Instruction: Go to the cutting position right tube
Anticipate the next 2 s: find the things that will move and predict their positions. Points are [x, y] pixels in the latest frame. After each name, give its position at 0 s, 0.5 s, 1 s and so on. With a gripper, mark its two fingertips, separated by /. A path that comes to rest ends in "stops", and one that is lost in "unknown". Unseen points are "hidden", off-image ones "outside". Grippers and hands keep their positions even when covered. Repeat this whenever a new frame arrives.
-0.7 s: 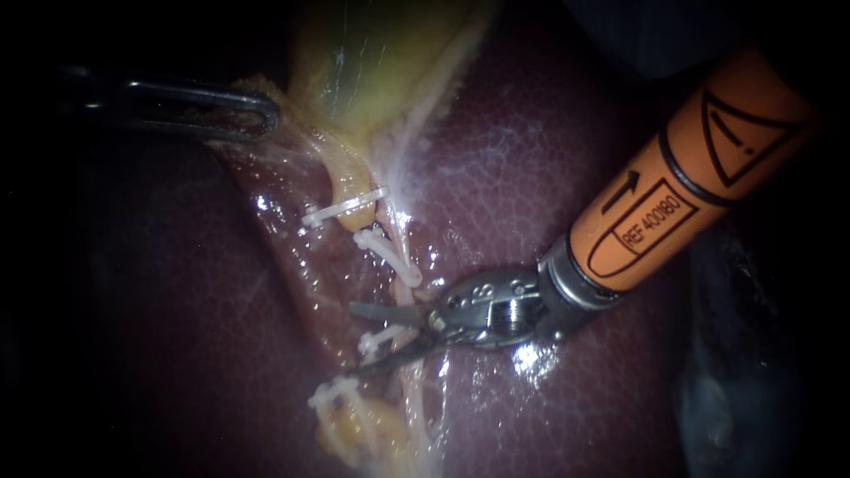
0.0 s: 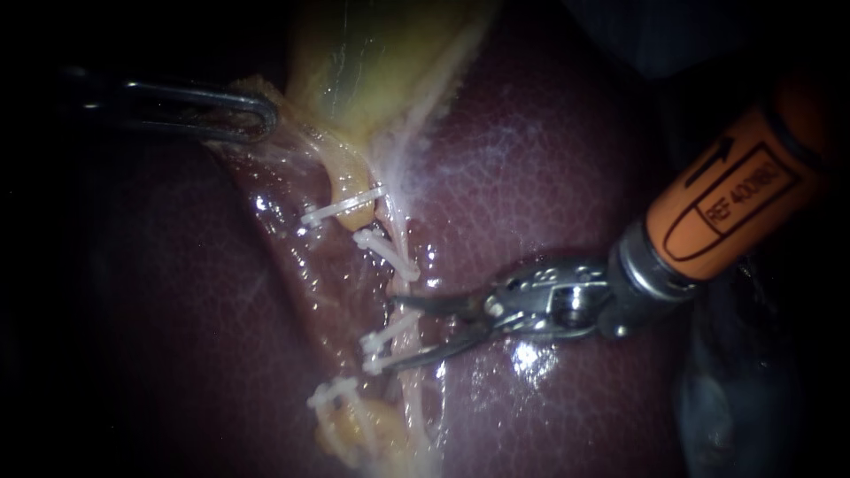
pale pink tube with white clips: [404, 312] [404, 312] [404, 312] [394, 309] [375, 307]
right gripper: [392, 299]/[380, 372] [418, 280]/[416, 337] [400, 299]/[381, 332] [352, 287]/[359, 331] [309, 289]/[329, 324]

